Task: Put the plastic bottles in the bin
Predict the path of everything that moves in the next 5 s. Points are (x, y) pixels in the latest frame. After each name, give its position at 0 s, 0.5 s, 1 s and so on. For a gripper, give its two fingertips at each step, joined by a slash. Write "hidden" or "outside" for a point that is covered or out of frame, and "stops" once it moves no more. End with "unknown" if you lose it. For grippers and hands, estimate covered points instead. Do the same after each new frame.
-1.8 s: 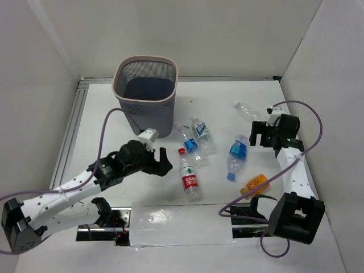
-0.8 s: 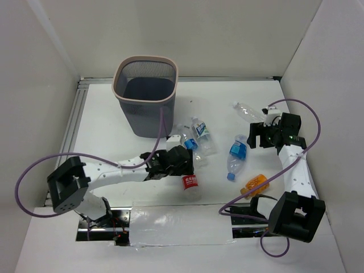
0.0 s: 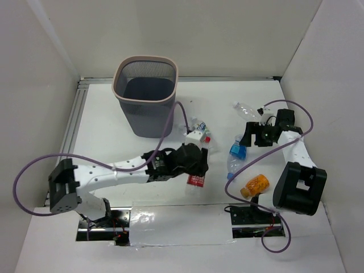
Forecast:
red-label bottle: (200, 167) (167, 65) (151, 89) (152, 106) (154, 112) stops
blue-label bottle with blue cap: (237, 158) (237, 158) (235, 156) (236, 128) (211, 57) (150, 84) (153, 95) (157, 101) stops
blue-label bottle with white cap: (193, 145) (191, 146) (191, 146) (191, 146) (191, 146) (191, 146) (191, 146) (190, 145) (204, 133) (201, 100) (152, 68)
green-and-white-label bottle: (205, 136) (205, 136) (205, 136) (205, 136) (205, 136) (205, 136) (205, 136) (205, 136) (211, 134) (217, 132) (217, 132)
robot's left gripper: (197, 163)/(207, 166) (162, 62)/(174, 59) (133, 62)/(153, 55) (185, 111)/(206, 120) (171, 158)/(189, 163) (173, 166)/(190, 170) (187, 156)/(204, 157) (186, 153)/(202, 150) (190, 156)/(204, 156) (207, 104)/(223, 108) (139, 64)/(157, 59)
robot's right gripper: (240, 143)/(254, 143) (233, 143)/(248, 142) (225, 150)/(240, 149) (231, 141)/(233, 141) (206, 45)/(209, 43) (138, 65)/(151, 56) (208, 48)/(222, 43) (241, 113)/(256, 111) (253, 114)/(269, 115) (264, 113)/(264, 113) (259, 114)/(275, 111)

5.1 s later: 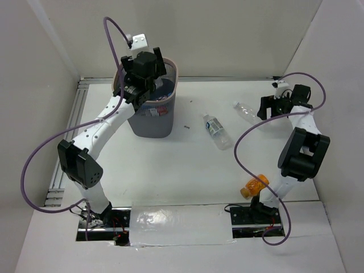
blue-label bottle with white cap: (150, 77) (138, 84) (138, 84) (138, 84) (138, 84) (139, 86) stops
clear unlabelled bottle: (251, 115) (251, 116) (239, 101) (193, 59) (155, 70) hidden hidden hidden hidden hidden hidden
robot's left gripper: (137, 68)/(158, 62) (182, 95)/(205, 100) (177, 148)/(197, 153) (175, 164)/(194, 168) (177, 167)/(195, 171) (194, 156)/(212, 158) (207, 137)/(223, 130) (209, 139)/(224, 131) (207, 140)/(221, 131) (204, 137)/(219, 128) (207, 134)/(218, 128)
robot's right gripper: (257, 114)/(273, 111) (248, 113)/(262, 106) (249, 116)/(254, 113) (203, 76)/(208, 67) (148, 64)/(155, 49) (179, 46)/(190, 37) (246, 102)/(254, 101) (238, 121)/(243, 120) (224, 129)/(229, 128) (219, 133)/(221, 133) (216, 138)/(220, 137)

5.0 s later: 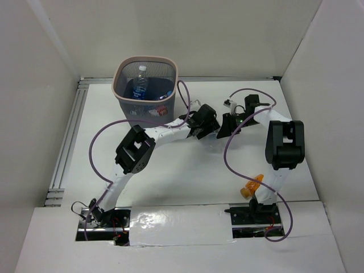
green-and-white-label bottle: (212, 133) (213, 133) (216, 107) (160, 61) (152, 74) (159, 92) stops
small orange bottle: (255, 186) (255, 186) (255, 186) (255, 186) (255, 186) (255, 186) (255, 186) (254, 187) (248, 179) (233, 151) (189, 91)
robot's left gripper: (206, 134)/(218, 127) (207, 134)/(219, 129) (209, 109)/(222, 108) (140, 51)/(154, 44) (133, 67)/(150, 58) (170, 93)/(189, 99) (179, 149)/(195, 159) (182, 152)/(197, 162) (182, 153)/(198, 161) (172, 155)/(188, 160) (158, 163)/(175, 163)
robot's right gripper: (217, 137)/(220, 137) (225, 136)/(232, 133) (255, 139)/(263, 133) (253, 142)/(261, 134) (251, 153)/(258, 138) (259, 170)/(260, 152) (267, 177)/(265, 159) (260, 194)/(258, 176) (252, 192)/(251, 175) (241, 152)/(242, 135) (197, 86)/(203, 66)

